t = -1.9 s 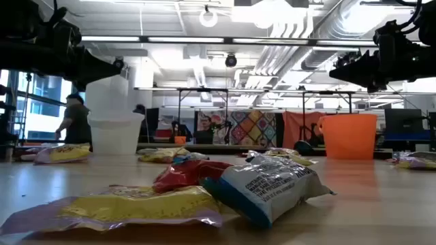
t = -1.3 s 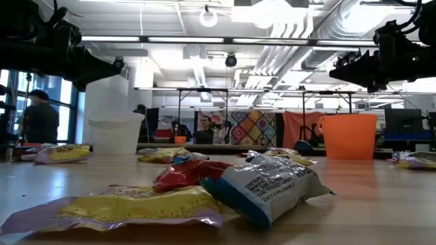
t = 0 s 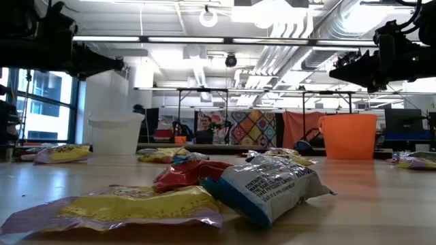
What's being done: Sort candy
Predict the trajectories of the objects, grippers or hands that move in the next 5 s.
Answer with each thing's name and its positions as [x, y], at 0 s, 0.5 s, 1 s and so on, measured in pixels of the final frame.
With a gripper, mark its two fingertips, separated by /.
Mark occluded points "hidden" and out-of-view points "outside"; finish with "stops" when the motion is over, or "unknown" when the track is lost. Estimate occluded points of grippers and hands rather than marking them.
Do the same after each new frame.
blue and white candy packet: [190, 158] [190, 158] [190, 158] [190, 158] [190, 158] [190, 158] [189, 156] [177, 102] [128, 95] hidden hidden
robot's left gripper: [122, 64]/[122, 64] [123, 31]/[123, 31] [149, 104]/[149, 104] [173, 122]/[174, 120] [194, 137]/[203, 130] [187, 162]/[199, 158] [191, 159]/[192, 159] [185, 94]/[185, 94] [119, 89]/[119, 89] [112, 120]/[112, 120] [117, 130]/[118, 130]

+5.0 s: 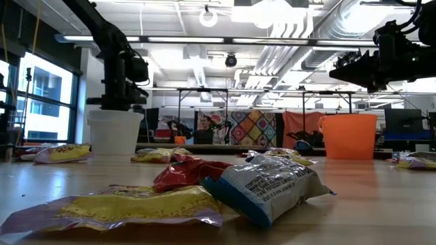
yellow and purple candy packet: [282, 152] [282, 152] [282, 152] [282, 152] [282, 152] [282, 152] [283, 153] [282, 132] hidden hidden hidden
robot's left gripper: [117, 130]/[118, 130] [126, 117]/[131, 117] [165, 76]/[168, 74] [183, 91]/[184, 91] [185, 90]/[185, 90] [185, 90]/[185, 90] [184, 91]/[184, 91] [184, 92]/[184, 92] [181, 95]/[181, 95] stops
robot's right gripper: [330, 76]/[330, 76] [330, 76]/[330, 76] [330, 67]/[330, 67] [331, 57]/[331, 57] [306, 95]/[309, 97] [280, 128]/[291, 131] [285, 155]/[295, 156] [283, 125]/[284, 125] [339, 99]/[339, 99] [344, 125]/[344, 125] [328, 97]/[338, 95]

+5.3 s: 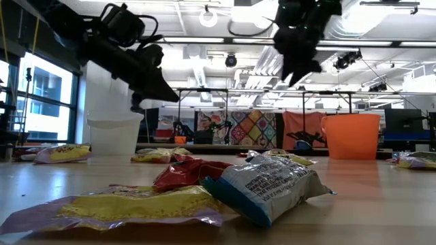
red candy packet: [255, 156] [255, 156] [262, 142] [265, 121] [228, 81] [230, 78] [230, 82] hidden hidden hidden hidden
robot's left gripper: [179, 100]/[179, 100] [176, 94]/[176, 94] [175, 91]/[175, 91] [181, 79]/[182, 75] [203, 79]/[207, 62] [228, 79]/[232, 64] [223, 81]/[223, 81] [156, 15]/[156, 15] outside outside outside
robot's right gripper: [281, 81]/[287, 87] [274, 135]/[278, 140] [283, 161]/[286, 163] [261, 111]/[261, 112] [236, 80]/[236, 80] [236, 79]/[236, 79] [233, 75]/[235, 77] [241, 59]/[246, 65] [245, 66]/[250, 72] [247, 69]/[251, 75] [265, 79]/[269, 89]

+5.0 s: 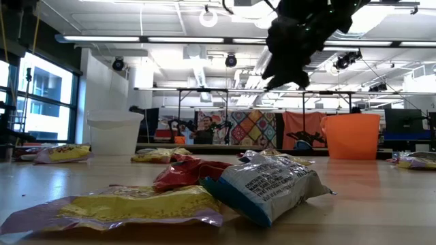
yellow and purple candy packet: [286, 159] [286, 159] [286, 159] [275, 116] [330, 105] hidden hidden hidden hidden hidden hidden
red candy packet: [185, 159] [185, 159] [185, 159] [185, 159] [185, 159] [185, 159] [185, 159] [184, 157] [182, 156] [176, 124] [169, 78]
robot's left gripper: outside outside [85, 13]/[83, 6] [147, 64]/[147, 64] [161, 83]/[161, 83] [162, 94]/[162, 94] [162, 122]/[166, 117] [170, 147]/[178, 144] [175, 159]/[181, 157] [185, 130]/[185, 130] [146, 44]/[146, 43]
robot's right gripper: [265, 79]/[269, 89] [286, 134]/[293, 145] [278, 160]/[284, 167] [281, 109]/[281, 110] [331, 99]/[331, 99] [339, 127]/[339, 127] [337, 116]/[349, 115] [319, 85]/[332, 88] [309, 77]/[321, 82] [304, 73]/[315, 78] [298, 68]/[308, 73]

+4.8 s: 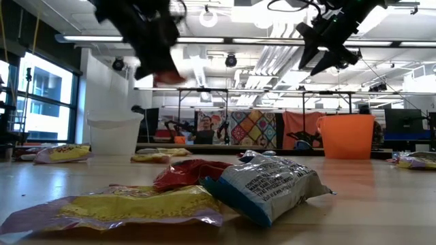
blue and white candy packet: [405, 157] [405, 157] [405, 157] [405, 157] [405, 157] [405, 157] [405, 157] [405, 157] [410, 157] [419, 157] [423, 157]
robot's left gripper: [177, 79]/[177, 79] outside outside outside outside outside [142, 37]/[142, 37] [148, 51]/[148, 51] [151, 55]/[151, 55] [154, 52]/[154, 52] [170, 49]/[170, 48]
robot's right gripper: [299, 69]/[310, 75] [296, 66]/[307, 72] [296, 66]/[307, 72] [290, 59]/[297, 68] [350, 75]/[351, 77] [391, 94]/[395, 96] [391, 121]/[393, 121] [401, 147]/[399, 147] [404, 161]/[401, 161] [410, 142]/[409, 142] [344, 95]/[344, 95]

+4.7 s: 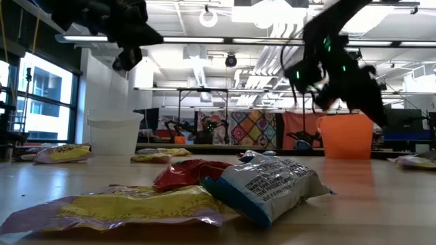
blue and white candy packet: [422, 157] [423, 157] [423, 157] [409, 147] [334, 95] [259, 43] [239, 24] [240, 21] [238, 21] [218, 33] [149, 65]
robot's left gripper: [163, 42]/[163, 42] [170, 53]/[171, 52] [171, 49]/[171, 49] [171, 49]/[171, 48] [181, 41]/[181, 40] [205, 44]/[209, 36] [220, 29]/[227, 21] [234, 23]/[241, 15] [237, 19]/[238, 19] [223, 26]/[223, 26] [130, 71]/[130, 71]
robot's right gripper: [384, 124]/[384, 124] [369, 98]/[371, 99] [418, 155]/[427, 154] [427, 160]/[430, 160] [299, 92]/[300, 92] [246, 32]/[247, 32] [244, 19]/[244, 20] [244, 14]/[244, 15] [244, 13]/[244, 15] [243, 5]/[249, 23] [244, 9]/[251, 27]

